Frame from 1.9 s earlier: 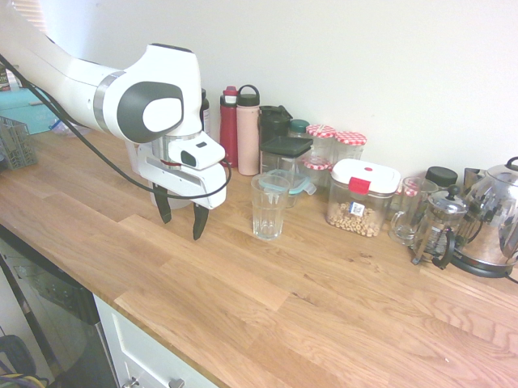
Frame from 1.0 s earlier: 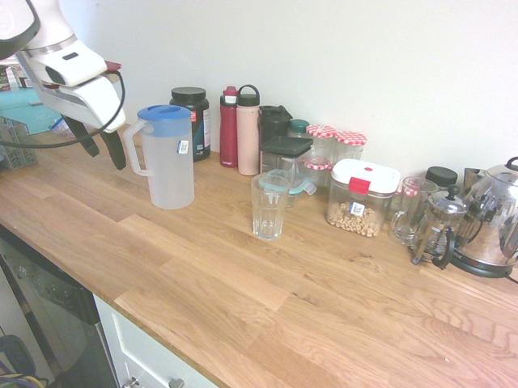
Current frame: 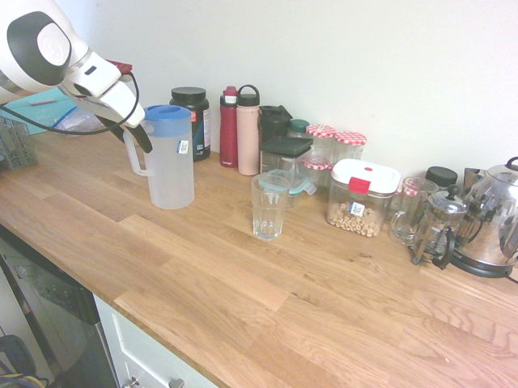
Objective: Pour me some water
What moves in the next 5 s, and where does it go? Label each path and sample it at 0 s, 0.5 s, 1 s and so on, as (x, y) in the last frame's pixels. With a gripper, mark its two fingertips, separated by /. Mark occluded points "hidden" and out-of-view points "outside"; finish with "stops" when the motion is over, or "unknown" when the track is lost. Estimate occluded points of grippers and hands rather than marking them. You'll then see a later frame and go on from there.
translucent pitcher with blue lid: (165, 156) (167, 156) (168, 155) (169, 159) (170, 171) (171, 182) (208, 196) (301, 203) (316, 192) (323, 196) (329, 199)
gripper: (149, 146)/(126, 137) (149, 143)/(136, 139) (147, 142)/(142, 140) (139, 131)/(137, 130) (115, 121)/(112, 120) (158, 151)/(153, 150) (238, 167)/(233, 167) (320, 165)/(316, 166) (321, 142)/(318, 144) (318, 153)/(315, 155) (325, 148)/(323, 150)

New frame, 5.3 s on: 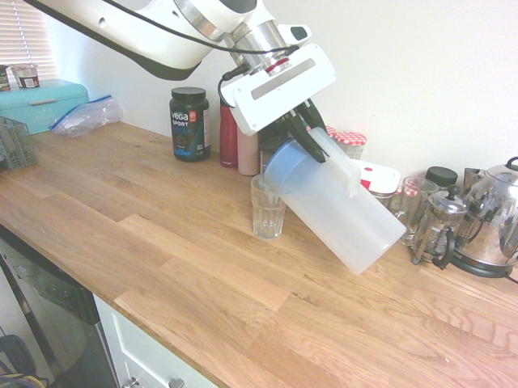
translucent pitcher with blue lid: (332, 198) (333, 197) (321, 192) (318, 181) (315, 170) (315, 150) (303, 195) (229, 158) (173, 127) (152, 127) (152, 138)
gripper: (324, 149)/(321, 151) (323, 146)/(321, 148) (308, 143)/(305, 145) (311, 145)/(308, 147) (316, 117)/(313, 119) (333, 103)/(328, 105) (298, 167)/(293, 168) (210, 140)/(206, 140) (121, 109)/(118, 109) (138, 111)/(135, 111) (139, 130)/(137, 130)

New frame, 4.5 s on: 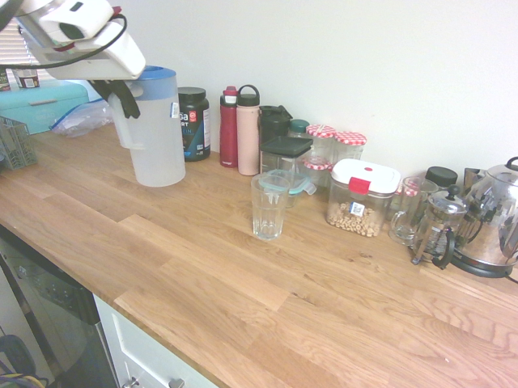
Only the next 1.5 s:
translucent pitcher with blue lid: (152, 126) (152, 138) (152, 149) (151, 157)
gripper: (136, 112)/(133, 111) (140, 129)/(137, 129) (138, 143)/(135, 143) (135, 144)/(133, 144)

